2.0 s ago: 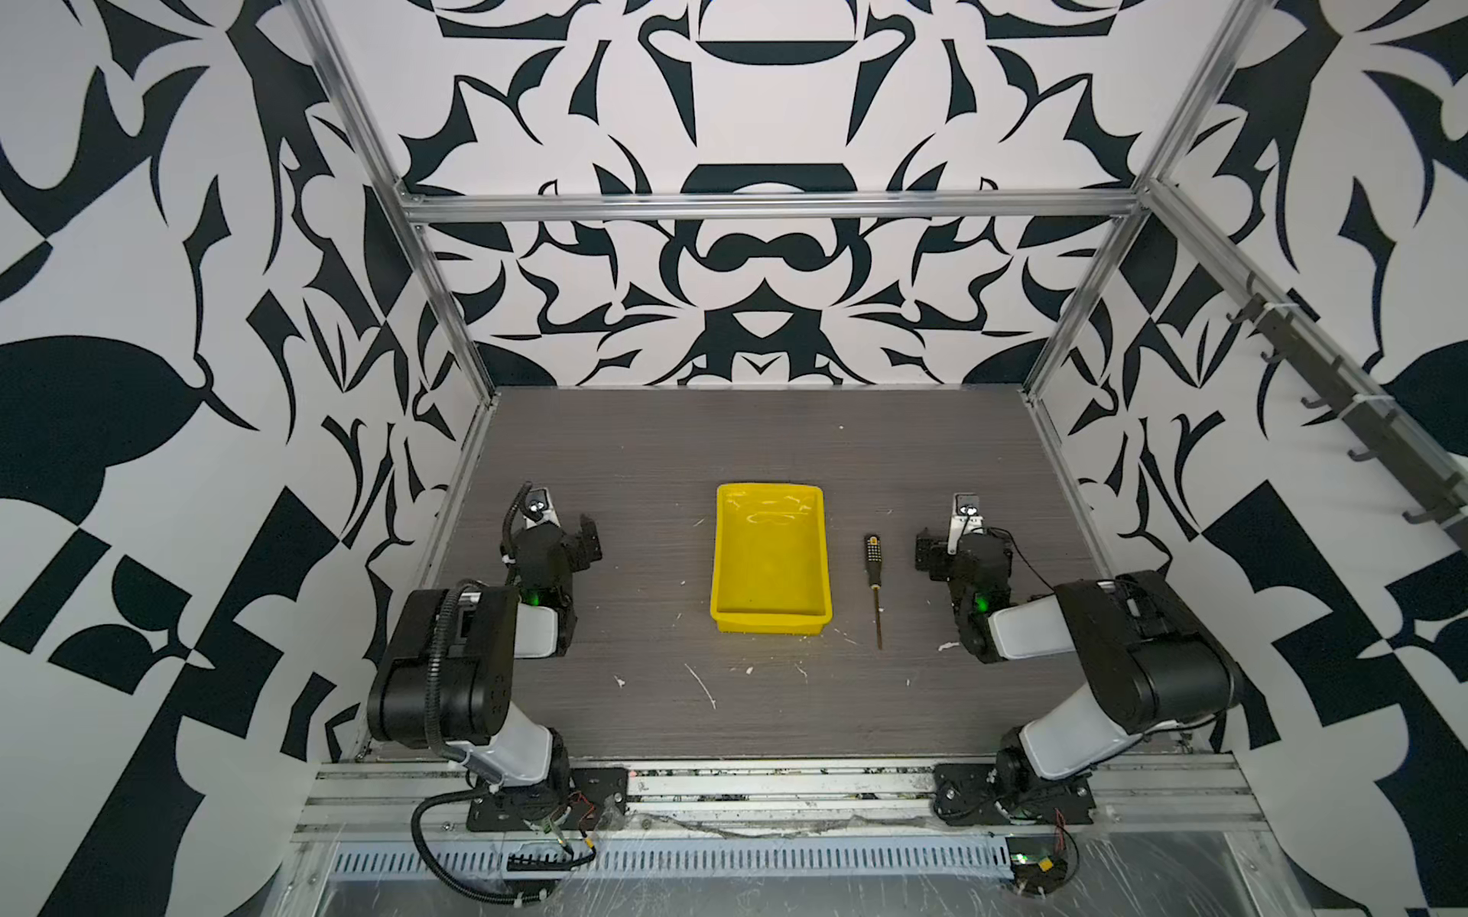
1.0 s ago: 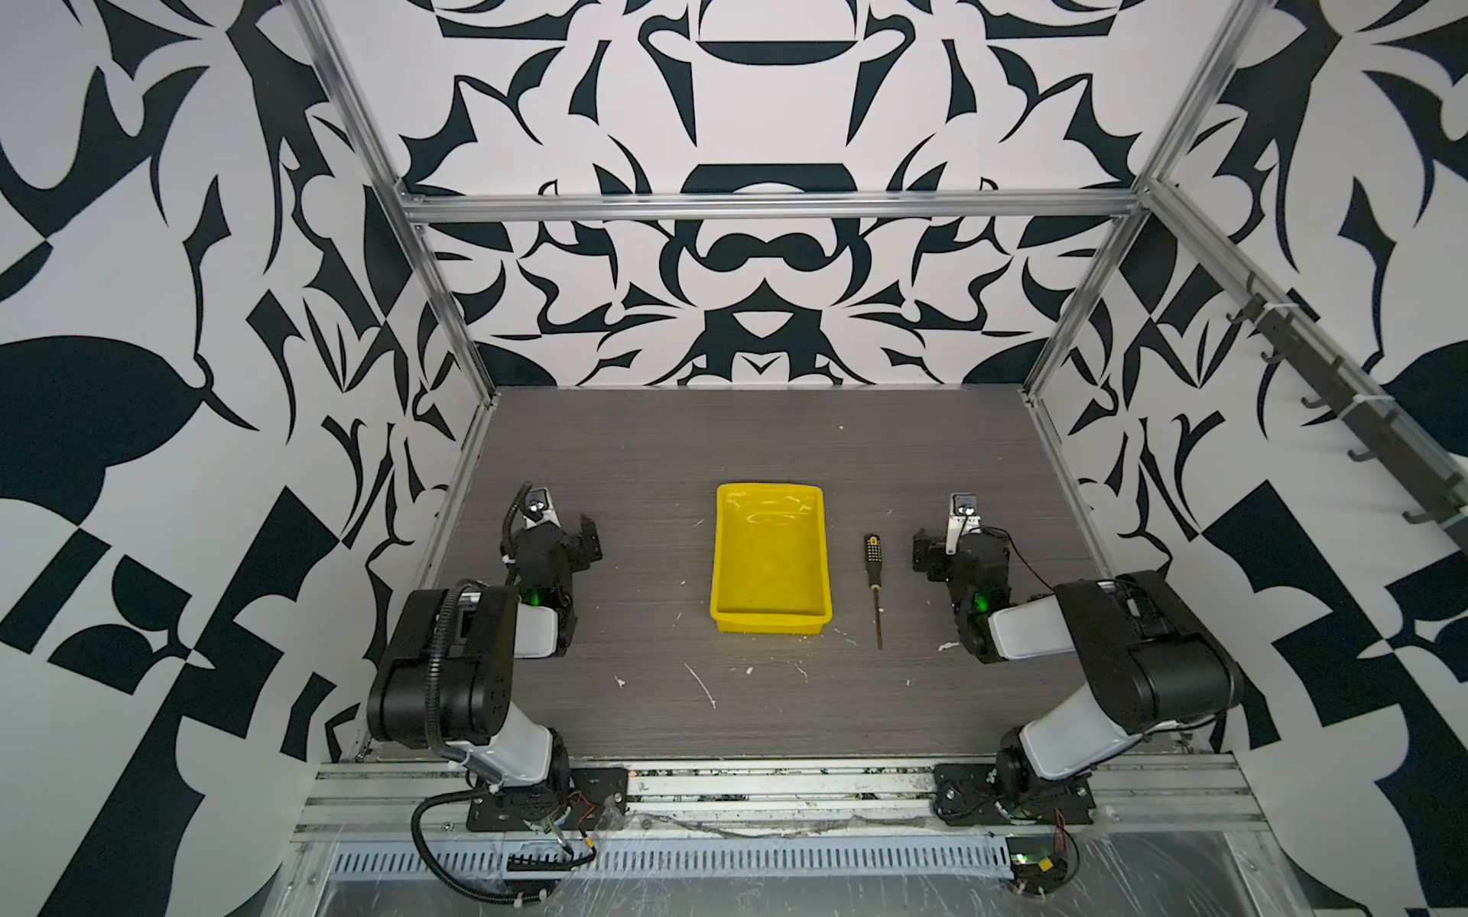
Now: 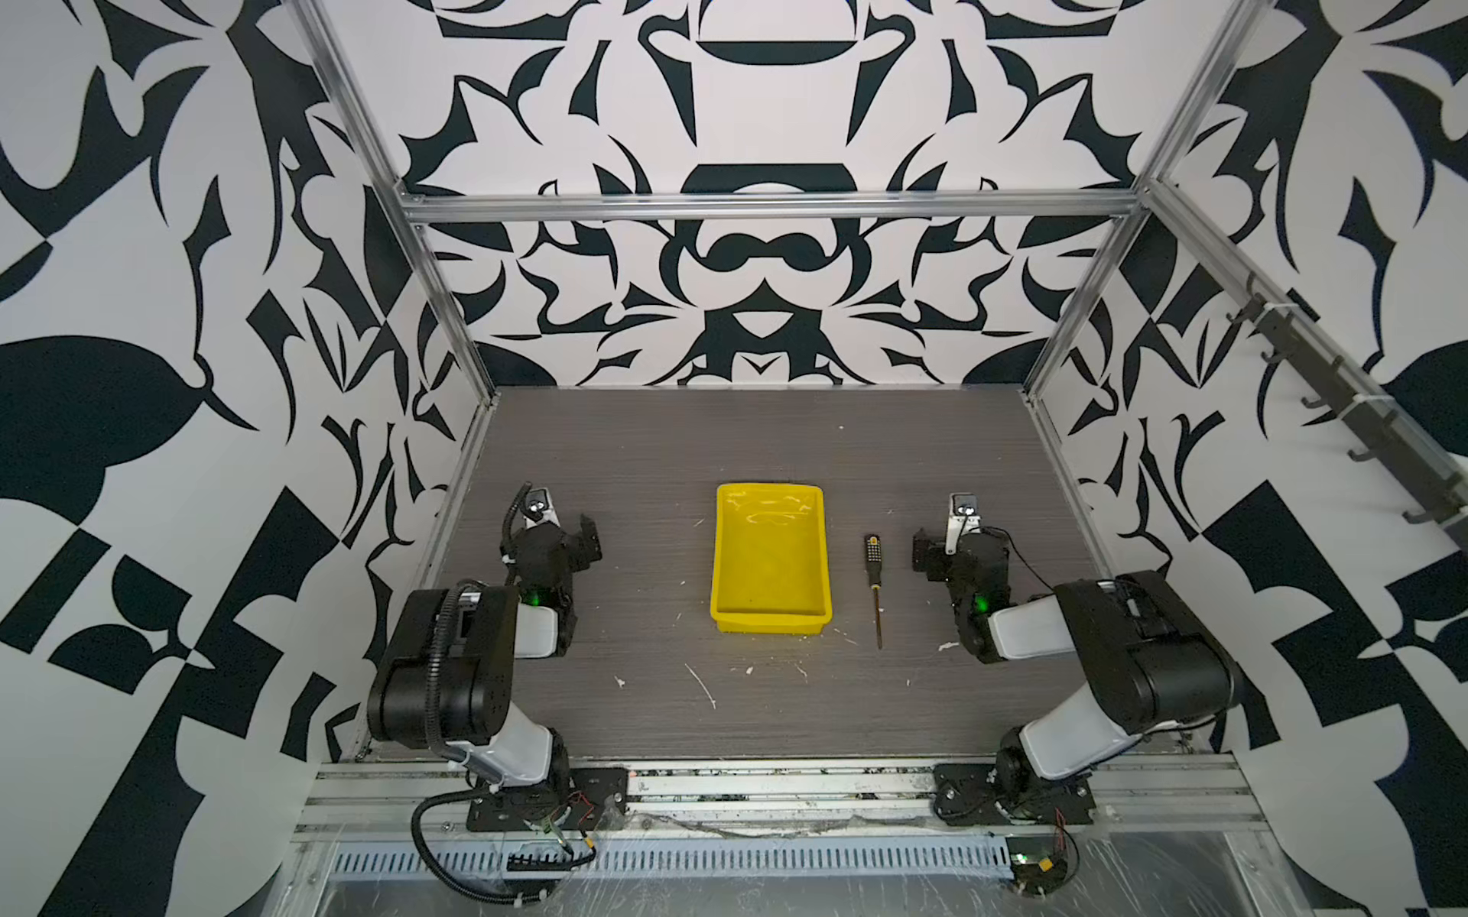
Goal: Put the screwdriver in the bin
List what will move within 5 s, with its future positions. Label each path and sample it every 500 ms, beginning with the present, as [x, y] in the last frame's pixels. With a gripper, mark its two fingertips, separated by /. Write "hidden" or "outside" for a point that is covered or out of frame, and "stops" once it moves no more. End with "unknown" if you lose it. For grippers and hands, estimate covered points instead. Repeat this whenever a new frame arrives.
left gripper: [532, 518]/[585, 518] [532, 518]/[585, 518] [541, 519]/[585, 520] [549, 520]/[585, 522] [554, 529]/[584, 535] [556, 543]/[584, 555] [557, 557]/[583, 575] [556, 565]/[580, 583] stops
right gripper: [924, 534]/[979, 532] [924, 534]/[979, 532] [932, 545]/[979, 541] [940, 555]/[979, 551] [925, 563]/[960, 557] [896, 569]/[927, 562] [867, 575]/[895, 566] [871, 573]/[895, 564] [875, 570]/[895, 562] [878, 567]/[895, 562] [887, 562]/[903, 558]

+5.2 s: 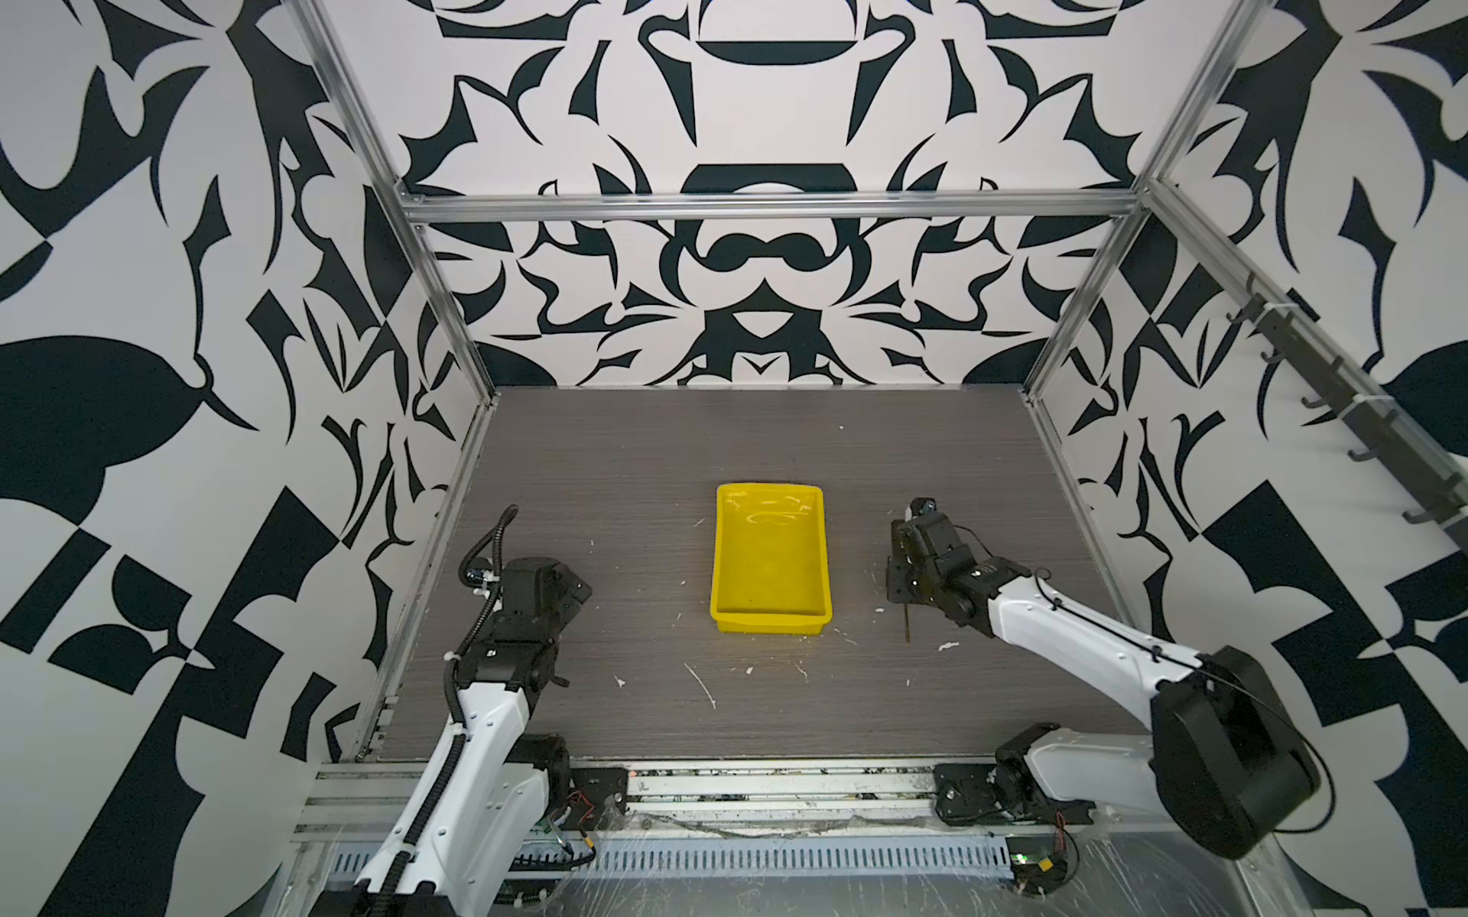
black-handled screwdriver: [901, 573] [874, 566] [810, 566] [789, 552] [757, 558] stops
right gripper: [892, 559]/[908, 555] [867, 552]/[883, 548] [801, 552]/[817, 548] [780, 539]/[796, 534] [748, 547]/[764, 540] [741, 549]/[757, 542] [743, 534]/[760, 526] [745, 532]/[766, 520] [784, 514]/[807, 502] [862, 516]/[899, 507] [914, 538]/[972, 532]

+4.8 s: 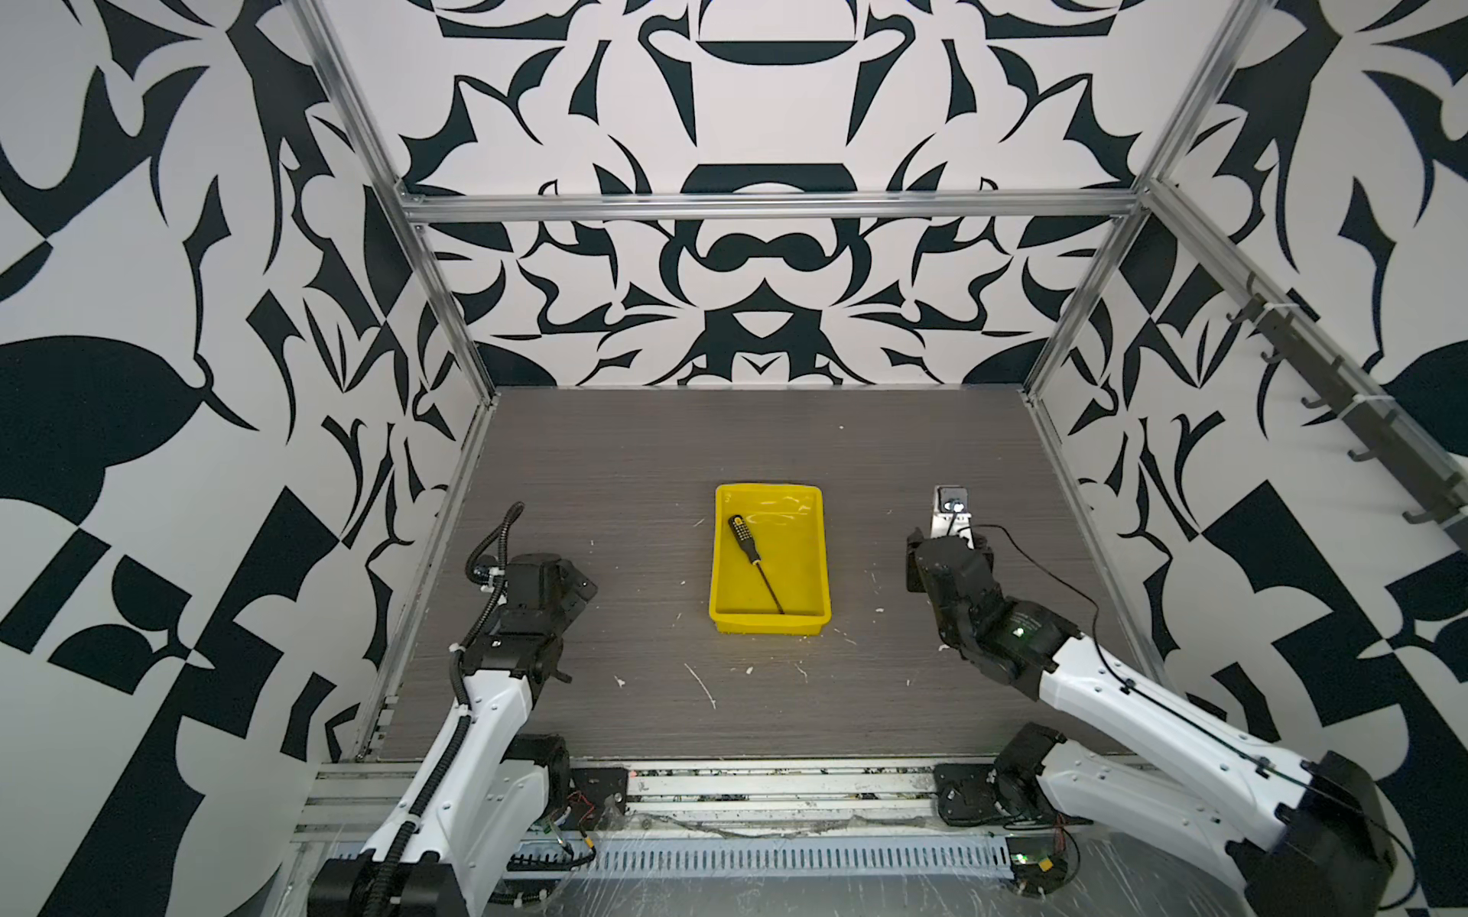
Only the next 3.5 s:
left gripper: [564, 569]/[592, 587] [567, 566]/[594, 585] [569, 564]/[596, 582] [568, 563]/[595, 581] [560, 547]/[592, 560] [546, 515]/[587, 518] [549, 507]/[594, 509] [533, 525]/[583, 527]

